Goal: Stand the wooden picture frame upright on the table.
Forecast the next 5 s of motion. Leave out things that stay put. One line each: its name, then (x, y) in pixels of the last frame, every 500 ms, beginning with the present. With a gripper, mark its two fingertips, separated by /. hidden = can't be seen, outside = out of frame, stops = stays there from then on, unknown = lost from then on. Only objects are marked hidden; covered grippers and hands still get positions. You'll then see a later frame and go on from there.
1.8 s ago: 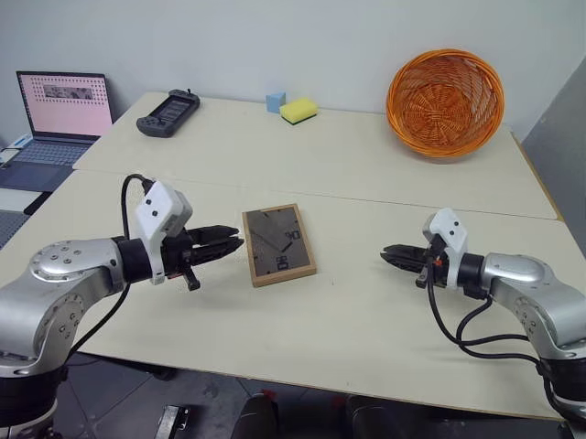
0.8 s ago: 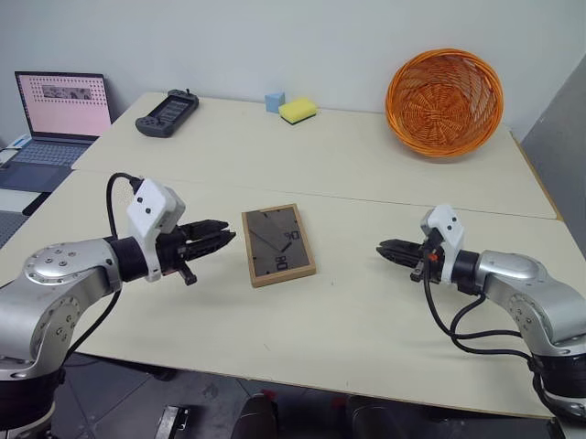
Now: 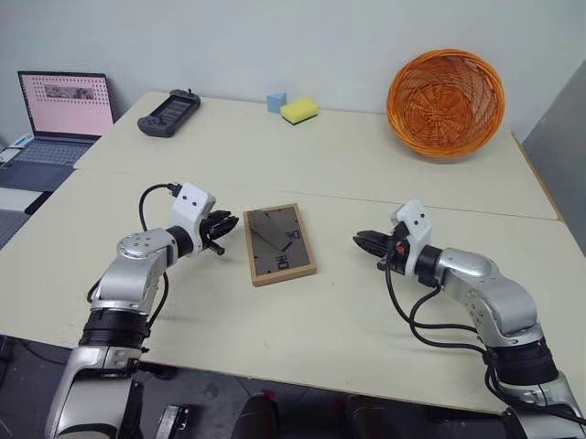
wooden picture frame: (278, 245) (278, 245) (278, 245) (282, 241) (286, 238) (292, 238) (296, 239) (296, 239) (299, 239) (303, 240) (304, 240)
left gripper: (239, 219)/(231, 213) (246, 219)/(239, 213) (244, 232)/(238, 227) (252, 231)/(246, 226) (259, 225)/(253, 221) (268, 223)/(262, 218) (273, 221)/(267, 216) (258, 243)/(251, 240) (261, 256)/(253, 255) (269, 266)/(261, 267) (266, 261)/(255, 267)
right gripper: (353, 238)/(357, 233) (342, 258)/(347, 252) (336, 245)/(341, 240) (331, 243)/(336, 237) (327, 255)/(331, 249) (322, 260)/(326, 255) (333, 254)/(337, 249) (343, 260)/(347, 254) (346, 263)/(350, 257) (348, 264)/(352, 259) (349, 268)/(353, 263)

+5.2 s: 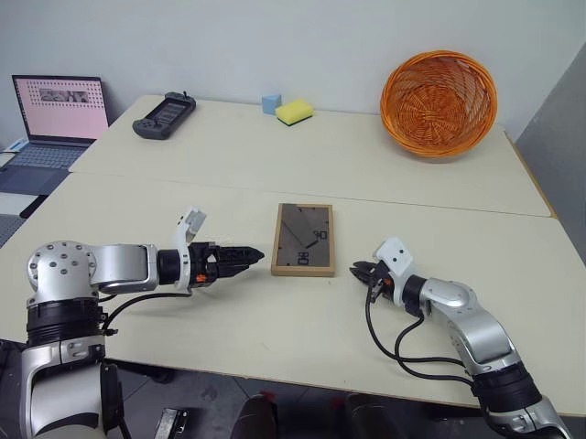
wooden picture frame: (304, 240) (304, 240) (304, 240) (304, 239) (301, 239) (293, 233) (290, 231) (290, 231) (290, 231) (292, 231) (296, 233)
left gripper: (265, 255)/(251, 265) (270, 252)/(255, 266) (277, 252)/(262, 266) (282, 251)/(267, 266) (284, 249)/(269, 263) (285, 249)/(270, 262) (284, 247)/(269, 262) (246, 244)/(234, 251) (267, 241)/(256, 245) (270, 237)/(260, 242) (281, 241)/(269, 246)
right gripper: (349, 269)/(353, 263) (351, 262)/(355, 257) (348, 259)/(352, 254) (341, 256)/(346, 251) (331, 257)/(335, 252) (316, 256)/(320, 251) (318, 259)/(322, 253) (332, 263)/(337, 258) (340, 264)/(344, 259) (342, 262)/(347, 257) (338, 258)/(343, 253)

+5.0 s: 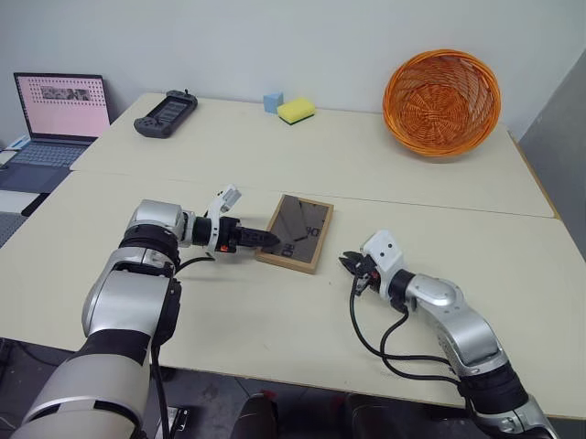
wooden picture frame: (296, 233) (296, 232) (296, 230) (297, 230) (303, 226) (304, 224) (309, 202) (315, 169) (316, 159) (321, 154) (322, 154)
left gripper: (281, 241)/(269, 246) (281, 240)/(269, 246) (283, 241)/(271, 249) (283, 239)/(273, 245) (285, 233)/(278, 236) (284, 230)/(278, 233) (285, 212)/(278, 215) (285, 190)/(278, 189) (284, 186)/(274, 176) (287, 184)/(275, 170) (288, 184)/(276, 170)
right gripper: (338, 258)/(343, 253) (320, 256)/(324, 250) (315, 254)/(320, 250) (314, 255)/(319, 250) (314, 255)/(319, 250) (337, 249)/(341, 244) (375, 232)/(379, 227) (373, 209)/(380, 201) (354, 182)/(366, 170) (339, 174)/(354, 160) (328, 162)/(347, 146)

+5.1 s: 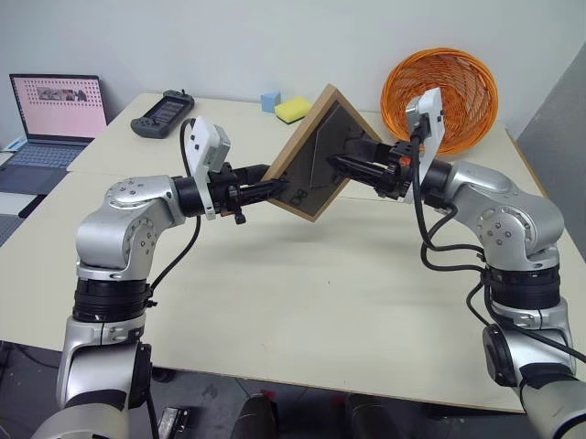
wooden picture frame: (321, 154) (319, 150) (322, 142) (329, 134) (303, 160) (318, 178) (322, 165) (329, 176) (330, 176) (334, 187) (333, 197)
left gripper: (288, 184)/(277, 170) (286, 182)/(275, 168) (289, 174)/(277, 161) (296, 166)/(283, 155) (277, 184)/(267, 183) (292, 197)/(283, 198) (296, 186)/(287, 187) (301, 196)/(292, 198) (301, 195)/(292, 197) (301, 207)/(292, 209) (301, 211)/(289, 217)
right gripper: (326, 159)/(346, 143) (321, 154)/(341, 139) (339, 173)/(356, 157) (360, 189)/(376, 171) (382, 199)/(390, 176) (360, 182)/(369, 164) (349, 186)/(355, 166) (354, 179)/(359, 158) (354, 167)/(353, 153) (355, 177)/(354, 167) (354, 187)/(353, 179)

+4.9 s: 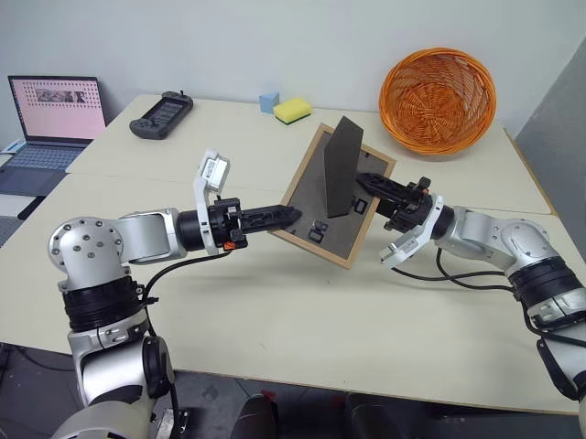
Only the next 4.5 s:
wooden picture frame: (335, 195) (325, 208) (326, 193) (320, 181) (298, 207) (283, 230) stops
left gripper: (302, 213)/(292, 217) (294, 203)/(277, 219) (283, 207)/(266, 210) (261, 222)/(244, 205) (248, 243)/(230, 225) (237, 262)/(219, 242) (236, 257)/(218, 236) (234, 252)/(216, 230) (234, 248)/(216, 225) (238, 234)/(226, 219)
right gripper: (355, 185)/(355, 177) (347, 197)/(346, 188) (347, 192)/(348, 179) (337, 196)/(343, 178) (308, 228)/(318, 214) (288, 254)/(300, 243) (288, 257)/(300, 246) (287, 259)/(299, 249) (286, 263)/(297, 248) (322, 250)/(330, 240)

